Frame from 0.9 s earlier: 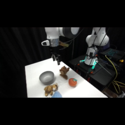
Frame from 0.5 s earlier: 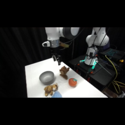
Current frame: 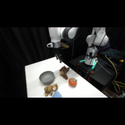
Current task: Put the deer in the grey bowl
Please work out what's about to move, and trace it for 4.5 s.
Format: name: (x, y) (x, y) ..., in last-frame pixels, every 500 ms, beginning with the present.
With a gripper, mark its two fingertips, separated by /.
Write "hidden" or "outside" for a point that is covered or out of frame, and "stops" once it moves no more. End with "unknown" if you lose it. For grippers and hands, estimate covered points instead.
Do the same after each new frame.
brown plush deer: (64, 72) (64, 72) (64, 72) (64, 73) (62, 72) (57, 70) (52, 67) (49, 68) (48, 72) (47, 75)
robot gripper: (61, 63)/(57, 59) (64, 66)/(61, 63) (64, 71)/(63, 67) (63, 75)/(63, 72) (62, 74)/(62, 72) (57, 71)/(57, 69) (52, 68)/(51, 67) (48, 68)/(48, 66) (45, 68)/(47, 67) (43, 69)/(45, 68)

